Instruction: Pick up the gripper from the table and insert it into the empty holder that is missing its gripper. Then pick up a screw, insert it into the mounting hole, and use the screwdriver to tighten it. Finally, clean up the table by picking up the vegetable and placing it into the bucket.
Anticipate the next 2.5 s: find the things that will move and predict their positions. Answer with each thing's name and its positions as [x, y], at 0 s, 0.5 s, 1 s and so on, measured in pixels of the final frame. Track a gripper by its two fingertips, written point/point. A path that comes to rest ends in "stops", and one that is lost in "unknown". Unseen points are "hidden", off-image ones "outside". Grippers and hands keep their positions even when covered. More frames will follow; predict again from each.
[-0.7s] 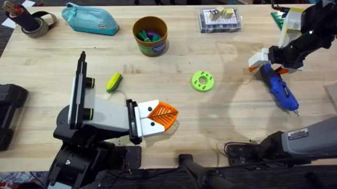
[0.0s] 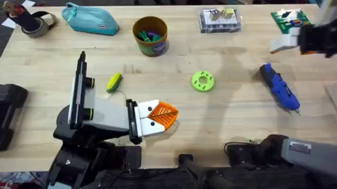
robot's right gripper: [273, 51]/[302, 52] [274, 66]/[304, 65] [271, 78]/[302, 76] [258, 85]/[283, 83] [257, 82]/[281, 79] [256, 79]/[279, 77]

